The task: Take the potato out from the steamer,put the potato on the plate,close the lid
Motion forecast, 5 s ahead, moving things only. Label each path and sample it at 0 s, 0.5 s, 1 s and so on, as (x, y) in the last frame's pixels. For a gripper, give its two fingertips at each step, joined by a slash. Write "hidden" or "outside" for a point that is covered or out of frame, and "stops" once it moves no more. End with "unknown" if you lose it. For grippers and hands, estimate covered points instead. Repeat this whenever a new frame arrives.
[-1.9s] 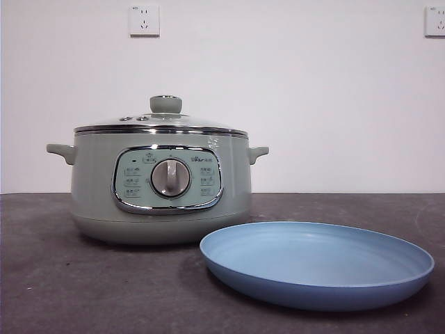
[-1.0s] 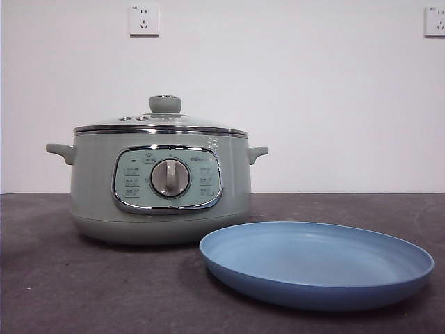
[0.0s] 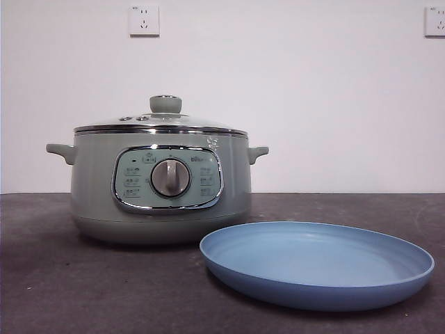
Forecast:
glass lid with knob: (161, 118) (161, 118) (161, 118) (161, 118) (161, 118) (161, 118) (161, 118) (160, 116) (126, 51) (68, 7) hidden
left gripper: outside outside outside (79, 22)/(113, 11) (128, 76)/(165, 63) (150, 107)/(189, 96) (153, 112)/(185, 106) (153, 108)/(180, 103) (119, 34)/(148, 29) outside outside
right gripper: outside outside outside outside outside (431, 0)/(435, 3) (430, 0)/(434, 3) (424, 0)/(431, 5) (365, 0)/(385, 20) (244, 0)/(286, 51) (163, 44)/(216, 81)

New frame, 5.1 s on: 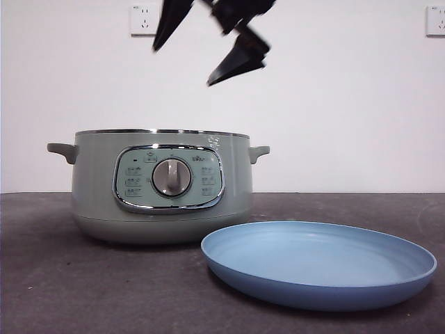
orange-brown potato: hidden hidden hidden hidden hidden (181, 93) (234, 7) (277, 9) (299, 123) (304, 217) (298, 242)
right gripper: (154, 50)/(208, 85) (143, 117)/(194, 130) (141, 156)/(191, 160) (144, 173)/(192, 175) (152, 179)/(191, 178) (155, 92)/(203, 93) (204, 0)/(258, 0) (242, 7)/(306, 7) (260, 125)/(326, 117) (263, 219)/(324, 207) (259, 246)/(319, 232)

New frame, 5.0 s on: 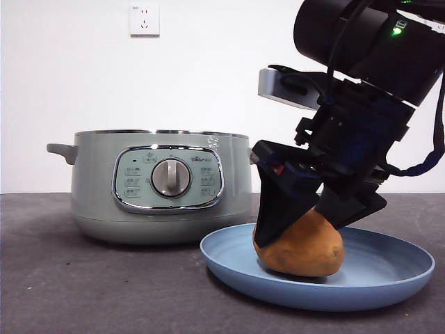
glass lid with knob: hidden (62, 0) (104, 15) (145, 68) (157, 104) (161, 117) stops
left gripper: outside outside outside (145, 65)/(175, 60) (151, 91)/(179, 88) (155, 108)/(182, 105) (150, 106)/(188, 97) outside outside outside outside
right gripper: (259, 246)/(318, 231) (260, 252)/(331, 242) (274, 155)/(343, 162) (332, 25)/(393, 29) outside outside outside outside outside outside outside

